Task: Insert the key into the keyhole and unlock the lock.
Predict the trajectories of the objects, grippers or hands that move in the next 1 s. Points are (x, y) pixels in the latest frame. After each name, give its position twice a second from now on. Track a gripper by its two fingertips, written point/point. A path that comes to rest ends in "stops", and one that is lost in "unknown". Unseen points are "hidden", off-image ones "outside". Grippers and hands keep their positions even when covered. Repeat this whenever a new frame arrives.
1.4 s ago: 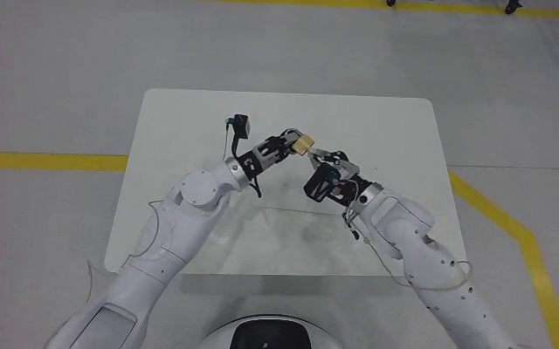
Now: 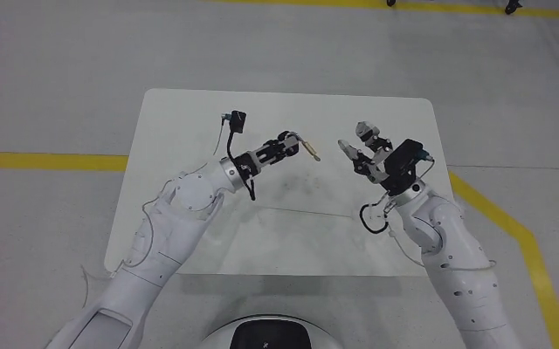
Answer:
brass padlock: (307, 146) (299, 189) (304, 188)
small metal key: (316, 157) (300, 202) (304, 201)
left gripper: (299, 138)/(296, 140) (293, 179)/(293, 184) (308, 167)/(302, 174)
right gripper: (338, 140)/(359, 125) (361, 157)/(411, 121) (361, 157)/(411, 121)

